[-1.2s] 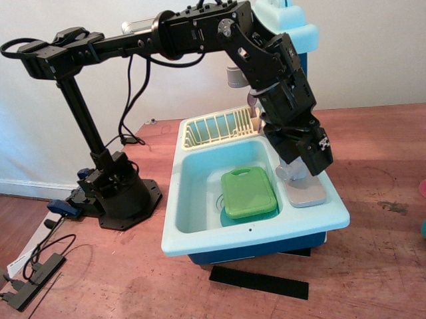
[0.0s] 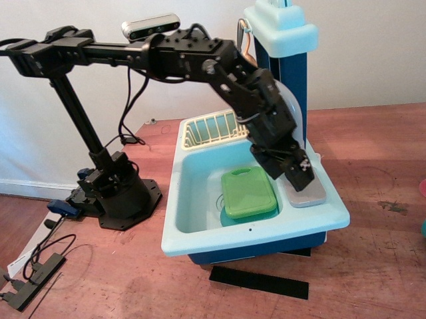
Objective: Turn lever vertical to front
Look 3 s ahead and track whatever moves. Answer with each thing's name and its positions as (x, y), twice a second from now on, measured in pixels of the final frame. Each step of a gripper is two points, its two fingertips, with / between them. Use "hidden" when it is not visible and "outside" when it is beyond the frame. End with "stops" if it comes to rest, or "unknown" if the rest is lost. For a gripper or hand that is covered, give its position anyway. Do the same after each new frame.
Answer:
black robot gripper: (275, 177)/(300, 189) (272, 180)/(297, 189) (269, 183)/(294, 190) (291, 171)/(320, 178) (298, 168)/(327, 175) (285, 174)/(310, 180) (280, 168)/(304, 170)

